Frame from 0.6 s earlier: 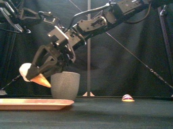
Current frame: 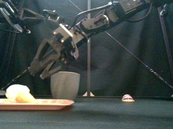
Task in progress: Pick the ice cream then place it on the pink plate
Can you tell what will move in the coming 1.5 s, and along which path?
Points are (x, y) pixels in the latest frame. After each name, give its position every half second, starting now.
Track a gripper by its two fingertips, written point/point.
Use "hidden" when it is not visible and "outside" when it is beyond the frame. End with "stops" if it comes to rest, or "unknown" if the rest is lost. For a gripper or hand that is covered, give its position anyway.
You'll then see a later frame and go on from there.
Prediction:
toy ice cream cone: (19, 95) (10, 95) stops
right gripper: (31, 74)/(42, 78) (78, 24)/(79, 35) (116, 1)/(111, 14) (132, 0)/(128, 9)

